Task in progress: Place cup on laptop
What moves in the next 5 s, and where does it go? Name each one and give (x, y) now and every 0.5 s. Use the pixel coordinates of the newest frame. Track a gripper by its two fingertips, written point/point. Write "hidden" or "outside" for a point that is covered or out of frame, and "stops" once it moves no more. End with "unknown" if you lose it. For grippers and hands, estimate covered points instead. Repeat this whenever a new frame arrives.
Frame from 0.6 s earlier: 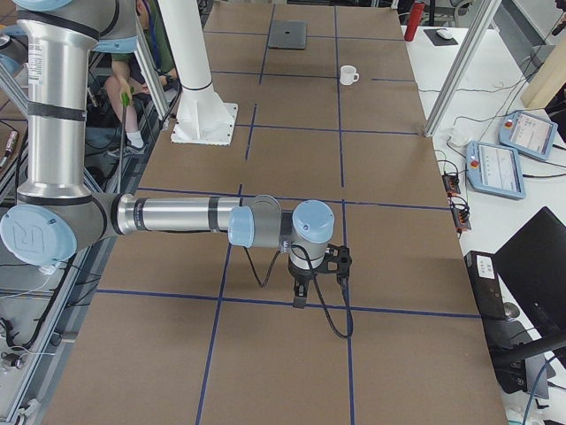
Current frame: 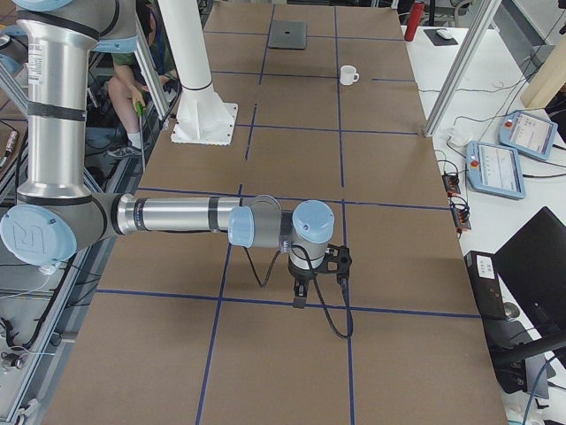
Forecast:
white mug: (348, 75) (348, 75) (348, 75) (348, 75) (348, 75) (348, 75) (348, 75) (348, 75) (348, 67) (347, 49) (335, 36)
right gripper: outside outside outside (344, 34)/(344, 32) (352, 52)/(352, 50) (359, 70)/(359, 68) (358, 75)/(358, 72) (358, 79)/(358, 77) (357, 72)/(357, 70) (357, 53)/(357, 51) (345, 39)/(345, 38)

